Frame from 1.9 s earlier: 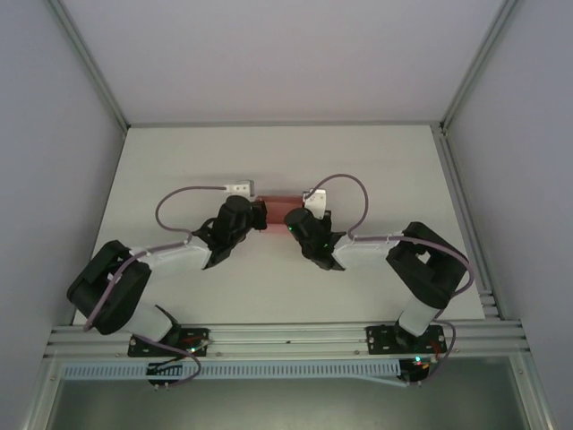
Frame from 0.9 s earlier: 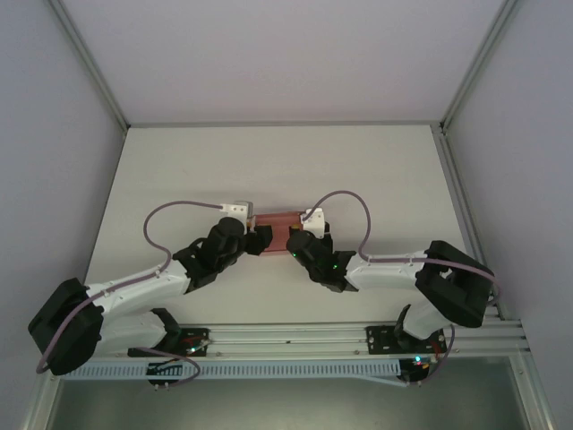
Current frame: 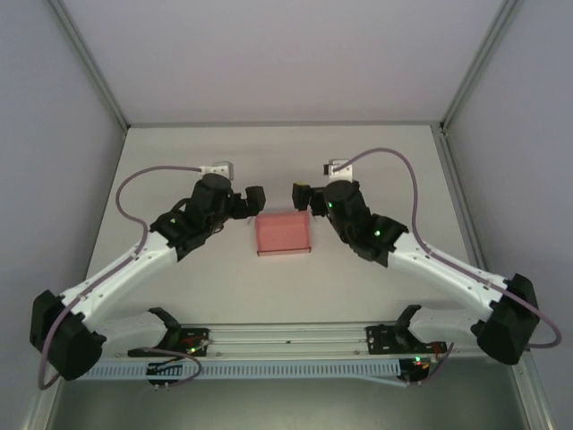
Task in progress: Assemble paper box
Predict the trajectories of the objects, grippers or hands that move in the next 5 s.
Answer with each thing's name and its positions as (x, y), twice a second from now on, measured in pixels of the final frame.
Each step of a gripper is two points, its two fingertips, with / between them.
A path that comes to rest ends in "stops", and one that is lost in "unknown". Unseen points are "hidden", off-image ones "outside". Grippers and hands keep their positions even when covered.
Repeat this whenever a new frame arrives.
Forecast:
pink paper box: (283, 234) (283, 235) (285, 237) (283, 239) (280, 241) (277, 242) (276, 242) (276, 238) (291, 228) (316, 217) (316, 232)
robot's left gripper: (224, 193)/(256, 188) (234, 220)/(263, 217) (246, 232)/(267, 229) (258, 229)/(263, 228) (256, 230)/(257, 230) (253, 232)/(253, 232) (250, 234)/(250, 234) (251, 231)/(251, 231) (242, 198)/(261, 198) (287, 215)/(305, 248) (285, 217)/(300, 248)
robot's right gripper: (300, 182)/(334, 180) (299, 211)/(331, 208) (303, 232)/(332, 232) (303, 229)/(333, 230) (300, 224)/(326, 232) (302, 227)/(326, 238) (285, 232)/(305, 243) (283, 228)/(292, 233) (297, 219)/(304, 224) (323, 209)/(329, 218) (320, 223)/(327, 234)

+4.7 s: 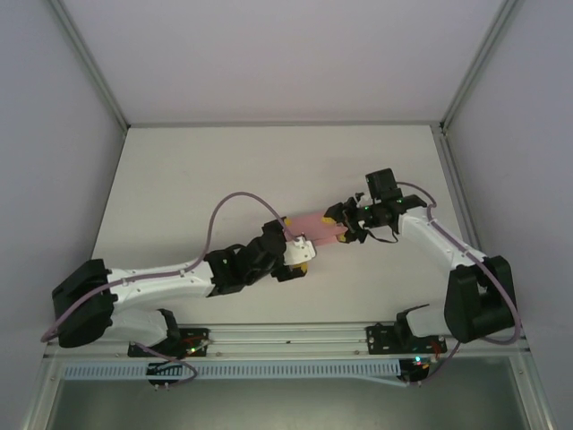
pink paper box: (316, 229) (316, 232) (317, 233) (309, 235) (293, 242) (283, 250) (284, 250) (286, 250) stops
robot's left gripper: (289, 223)/(304, 255) (287, 218)/(301, 249) (295, 228)/(301, 244) (291, 229)/(296, 241) (274, 243)/(277, 256) (271, 246)/(274, 258) (274, 245)/(277, 257) stops
robot's right gripper: (322, 219)/(328, 230) (319, 223)/(324, 235) (319, 222)/(324, 234) (320, 207)/(334, 234) (350, 181)/(374, 189) (320, 228)/(333, 215) (309, 235)/(316, 227) (311, 232)/(318, 223) (311, 233)/(311, 233) stops

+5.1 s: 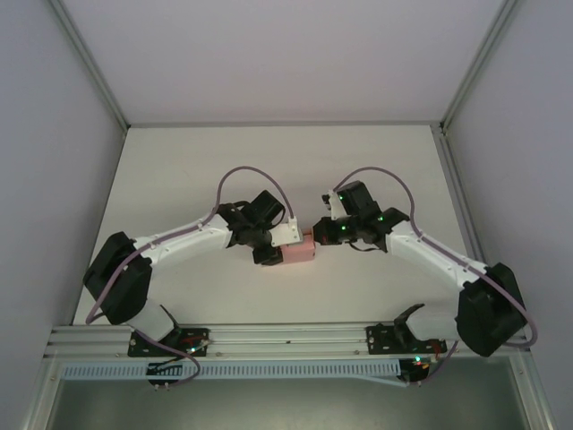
pink paper box: (289, 247) (289, 249) (287, 253) (285, 253) (284, 251) (282, 250) (280, 252) (277, 254) (278, 254) (280, 256) (282, 258)
robot's left gripper: (277, 243)/(280, 254) (277, 243)/(280, 254) (270, 220)/(286, 249) (243, 223)/(263, 234) (248, 234)/(257, 239) (248, 240)/(252, 242) (251, 242)/(251, 242) (251, 242)/(251, 242) (254, 243)/(254, 243) (256, 250)/(256, 250) (258, 250)/(258, 250)
robot's right gripper: (311, 233)/(311, 233) (312, 236)/(312, 236) (312, 240)/(312, 240) (308, 234)/(309, 234) (306, 233)/(306, 233) (306, 233)/(306, 233) (304, 234)/(304, 234) (303, 240)/(303, 240) (305, 241)/(305, 241) (305, 244)/(308, 243) (285, 244)/(314, 234)

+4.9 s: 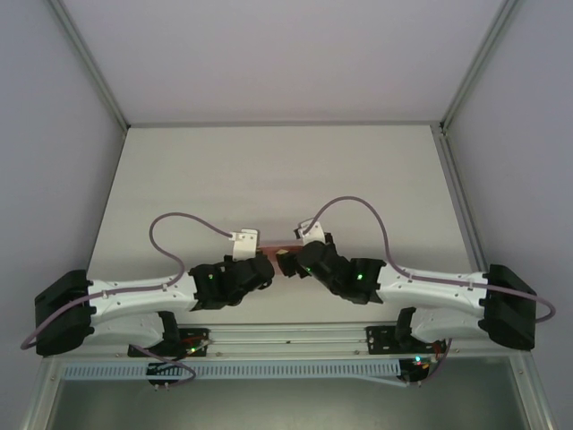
robot's left gripper: (257, 250)/(257, 250) (258, 251)/(258, 251) (247, 257)/(269, 263) (234, 246)/(265, 246) (251, 256)/(266, 256) (259, 257)/(262, 257) (259, 254)/(261, 254) (257, 248)/(268, 250) (235, 223)/(266, 225) (190, 210)/(223, 202) (179, 211)/(211, 200)
robot's right gripper: (281, 250)/(309, 237) (301, 229)/(324, 229) (304, 244)/(320, 244) (304, 243)/(319, 245) (304, 243)/(314, 244) (305, 244)/(310, 244) (305, 243)/(309, 242) (306, 240)/(316, 239) (293, 226)/(322, 222) (276, 268)/(284, 234) (283, 273)/(282, 242)

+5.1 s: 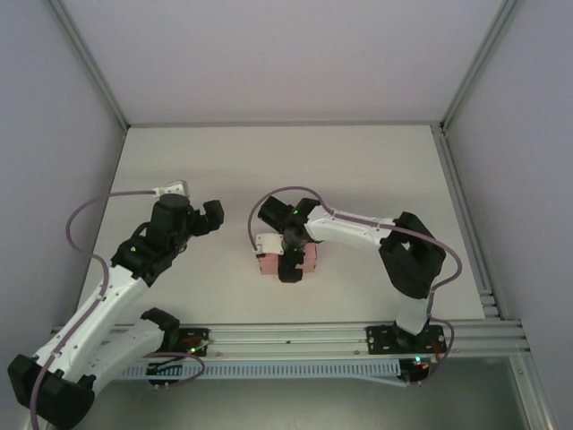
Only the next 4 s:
pink paper box: (287, 259) (287, 253) (290, 234) (295, 219) stops
robot's left gripper: (179, 212)/(212, 202) (180, 213)/(213, 204) (178, 212)/(211, 203) (178, 212)/(211, 203) (178, 212)/(211, 203) (178, 212)/(211, 203) (157, 212)/(190, 201) (146, 211)/(179, 203) (148, 202)/(179, 196)
robot's right gripper: (284, 274)/(283, 244) (283, 265)/(282, 252) (286, 230)/(286, 217) (293, 216)/(293, 203) (292, 234)/(292, 205) (290, 233)/(298, 200) (372, 181)/(409, 177) (379, 202)/(412, 203) (385, 194)/(416, 197)

